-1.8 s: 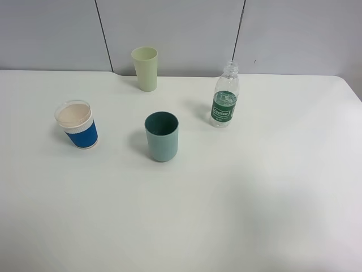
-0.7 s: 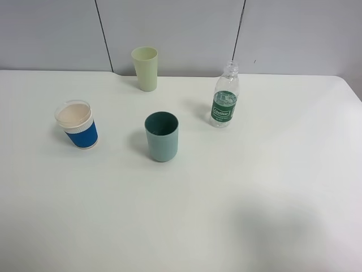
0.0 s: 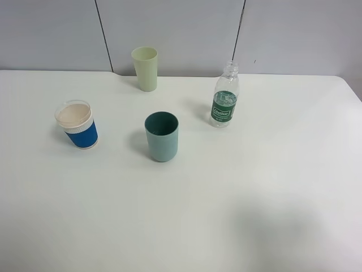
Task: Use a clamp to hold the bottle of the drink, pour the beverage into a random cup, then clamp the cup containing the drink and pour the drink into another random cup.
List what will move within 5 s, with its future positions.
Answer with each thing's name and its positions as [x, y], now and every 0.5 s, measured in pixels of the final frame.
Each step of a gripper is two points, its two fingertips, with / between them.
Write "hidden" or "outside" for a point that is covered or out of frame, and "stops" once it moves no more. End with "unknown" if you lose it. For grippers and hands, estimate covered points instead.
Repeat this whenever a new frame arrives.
black robot gripper: outside outside outside outside outside outside outside [16, 173]/[0, 137] [72, 172]/[36, 134] [110, 171]/[77, 134] [132, 168]/[101, 132]

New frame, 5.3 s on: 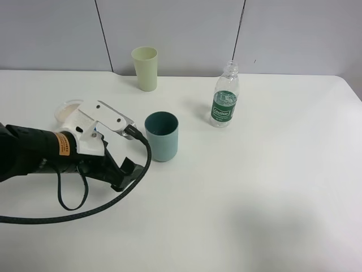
teal cup: [162, 137] [162, 137] [162, 137] [162, 137] [162, 137] [164, 137] [167, 137] [170, 138] [148, 132] [121, 128] [83, 135]
black robot gripper: [144, 168]/[113, 133] [159, 162]/[126, 130] [171, 159]/[134, 130] [178, 158]/[140, 132] [180, 160]/[141, 135] [182, 157]/[146, 135] [185, 153]/[151, 134] [188, 148]/[157, 133] [168, 141]/[135, 127] [144, 135]/[108, 123] [108, 140]/[67, 129]

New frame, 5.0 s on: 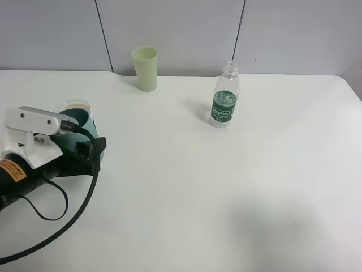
teal cup: [80, 135] [62, 131] [43, 126] [34, 116] [31, 102] [29, 90] [31, 87] [29, 84] [27, 84] [28, 82] [32, 85]
black robot gripper: [105, 140]/[64, 129] [88, 135]/[46, 126] [71, 131]/[28, 123] [61, 121]/[18, 113] [57, 107]/[14, 99] [54, 97]/[12, 87] [54, 101]/[14, 83] [51, 102]/[15, 78] [47, 104]/[14, 76] [47, 105]/[15, 74] [50, 109]/[16, 73]

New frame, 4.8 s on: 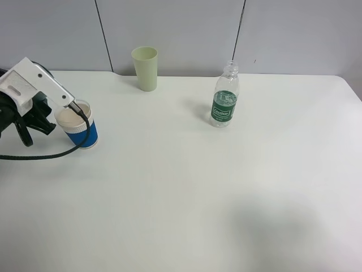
teal cup: [31, 85] [33, 84] [33, 82] [33, 80] [32, 80] [30, 78] [29, 75] [29, 72] [27, 69] [28, 68] [27, 65]
black robot gripper: [50, 108]/[17, 75] [50, 110]/[15, 70] [49, 110]/[17, 66] [47, 110]/[17, 63] [47, 110]/[17, 63] [44, 108]/[15, 59] [42, 105]/[13, 55] [41, 103]/[13, 52] [36, 98]/[12, 47] [33, 97]/[13, 45] [31, 95]/[12, 42]

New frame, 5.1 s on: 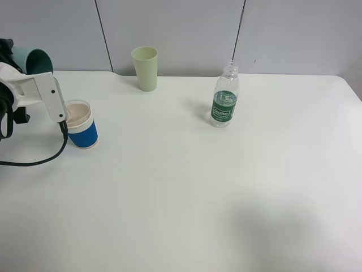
teal cup: [27, 65] [30, 65] [38, 69] [46, 73] [52, 78] [33, 46] [40, 45] [62, 63] [84, 82] [95, 98] [106, 108]
black robot gripper: [31, 94]/[12, 41] [26, 92]/[16, 42] [33, 95]/[26, 47] [39, 98]/[35, 51] [59, 105]/[40, 59] [61, 62]/[16, 44] [74, 55]/[21, 48] [94, 72]/[45, 64] [113, 89]/[68, 80] [120, 107]/[78, 97] [130, 114]/[89, 105]

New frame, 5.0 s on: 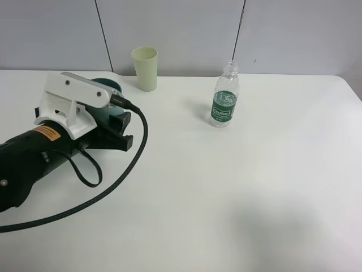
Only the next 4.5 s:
teal cup: [106, 108] [129, 125] [134, 128] [131, 124] [135, 129] [136, 133] [137, 138] stops
black robot gripper: [130, 114]/[89, 105] [146, 137]/[112, 120] [152, 139]/[119, 124] [152, 130]/[117, 121] [156, 135]/[121, 126] [157, 138]/[122, 129] [157, 143]/[123, 134] [158, 145]/[123, 135] [161, 146]/[121, 133] [165, 146]/[117, 131]

